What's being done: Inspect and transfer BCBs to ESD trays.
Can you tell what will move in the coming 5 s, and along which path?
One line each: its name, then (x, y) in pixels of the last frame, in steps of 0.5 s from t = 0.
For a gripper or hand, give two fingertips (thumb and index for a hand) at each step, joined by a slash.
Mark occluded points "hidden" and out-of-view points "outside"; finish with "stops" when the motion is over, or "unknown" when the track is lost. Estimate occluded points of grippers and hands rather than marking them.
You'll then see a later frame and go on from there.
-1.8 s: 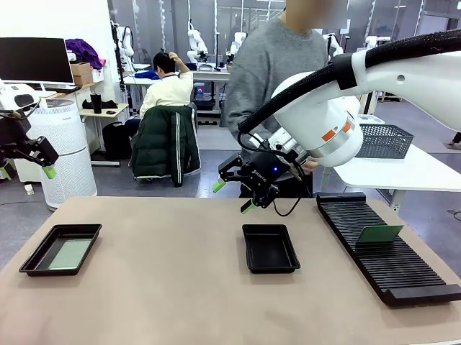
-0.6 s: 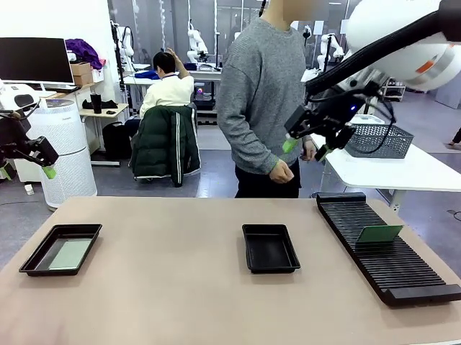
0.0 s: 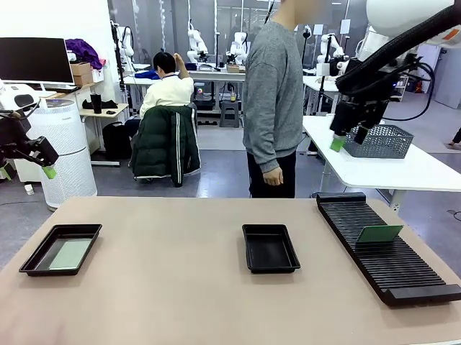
human hand: (282, 181)/(279, 184) (295, 179)/(291, 181) (303, 179)/(300, 181) (305, 184)/(301, 186) stops
robot's right gripper: (360, 143)/(337, 150) (389, 133)/(384, 150) (417, 143)/(429, 157) (427, 140)/(449, 156) (428, 138)/(449, 155) (427, 138)/(448, 154) (426, 141)/(447, 158) (417, 167)/(438, 186) (407, 180)/(425, 202) (392, 189)/(409, 212) (384, 199)/(399, 222)

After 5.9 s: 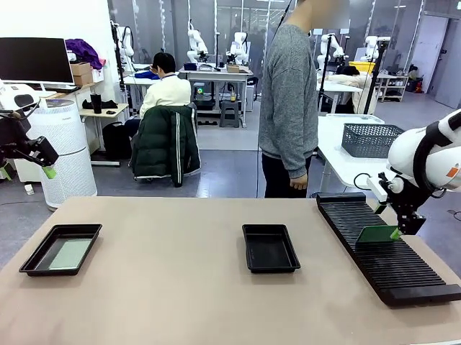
green circuit board: (380, 234) (380, 234) (380, 234) (380, 234) (380, 234) (379, 234) (379, 234) (379, 234) (382, 228) (386, 219) (403, 200)
human hand: (307, 186)/(303, 188) (307, 186)/(303, 188) (307, 186)/(303, 189) (307, 187)/(303, 189) (307, 187)/(303, 189) (307, 186)/(304, 188) (307, 185)/(304, 187) (308, 185)/(305, 187) (308, 183)/(305, 185) (307, 180)/(303, 182) (306, 177)/(302, 179)
robot's right gripper: (378, 215)/(393, 238) (377, 220)/(390, 240) (377, 223)/(387, 239) (379, 226)/(386, 237) (382, 229)/(386, 235) (384, 230)/(385, 232) (384, 231)/(385, 232) (384, 231)/(385, 232) (385, 230)/(385, 231) (392, 216)/(392, 217) (409, 195)/(409, 196)

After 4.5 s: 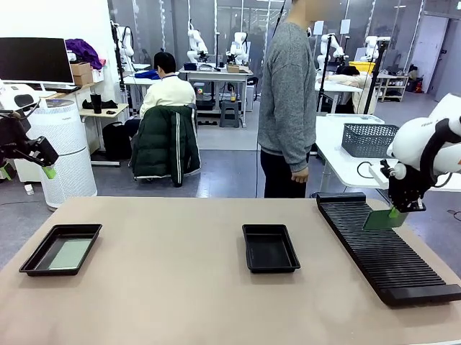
green circuit board: (386, 219) (403, 200) (421, 177) (430, 163) (431, 162) (431, 162) (423, 165) (383, 172) (325, 183) (291, 197) (278, 210)
robot's right gripper: (392, 216)/(392, 217) (409, 195)/(409, 196) (428, 171)/(429, 171) (438, 157)/(438, 157) (438, 157)/(439, 157) (438, 157)/(439, 157) (438, 157)/(438, 158) (393, 168)/(393, 168) (323, 179)/(322, 179) (292, 196)/(292, 196) (280, 208)/(280, 207)

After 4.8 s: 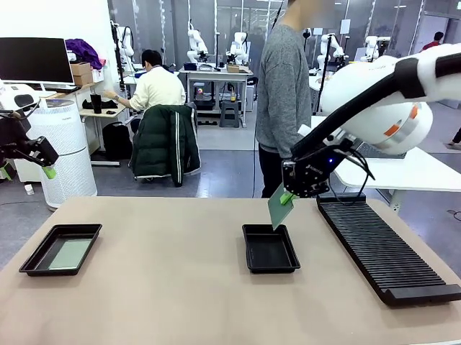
green circuit board: (281, 206) (274, 216) (267, 226) (263, 237) (263, 242) (263, 244) (263, 244) (265, 248) (266, 252) stops
robot's right gripper: (284, 202)/(283, 202) (276, 214)/(275, 214) (270, 224)/(269, 223) (265, 235)/(264, 235) (265, 242)/(264, 242) (265, 242)/(264, 242) (270, 245)/(260, 239) (279, 244)/(258, 233) (288, 239)/(260, 230) (296, 231)/(267, 225) (303, 229)/(273, 224)

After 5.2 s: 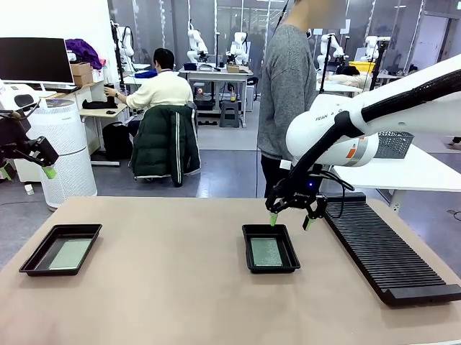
robot's left gripper: (51, 177)/(15, 177) (51, 177)/(15, 177) (51, 177)/(15, 177) (51, 177)/(15, 177) (56, 175)/(19, 175) (95, 167)/(57, 168) (154, 173)/(116, 174) (208, 184)/(171, 188) (243, 198)/(208, 202) (260, 214)/(227, 215) (264, 227)/(232, 225)
robot's right gripper: (303, 229)/(273, 224) (303, 229)/(273, 224) (303, 229)/(273, 224) (303, 229)/(273, 224) (305, 228)/(274, 223) (326, 222)/(297, 212) (348, 223)/(321, 210) (357, 224)/(334, 210) (359, 222)/(337, 208) stops

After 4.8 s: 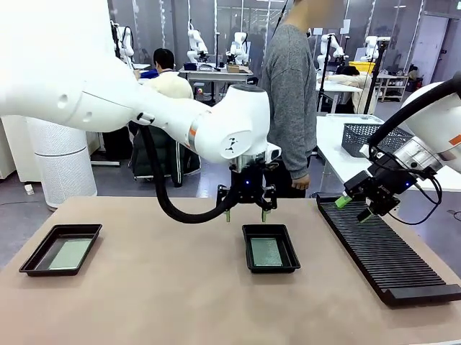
green circuit board: (266, 252) (266, 252) (266, 252) (266, 252) (266, 252) (266, 252) (267, 252) (266, 253) (266, 253) (266, 253) (253, 251)
black plastic tray: (270, 249) (270, 249) (270, 249) (270, 249) (270, 249) (270, 249) (271, 249) (271, 249) (271, 249) (271, 249) (257, 248)
robot's left gripper: (264, 221)/(231, 220) (265, 234)/(234, 232) (264, 243)/(234, 241) (264, 245)/(238, 244) (261, 247)/(241, 247) (257, 248)/(245, 248) (252, 250)/(248, 250) (250, 250)/(249, 250) (250, 250)/(249, 250) (250, 250)/(249, 250) (241, 247)/(240, 247)

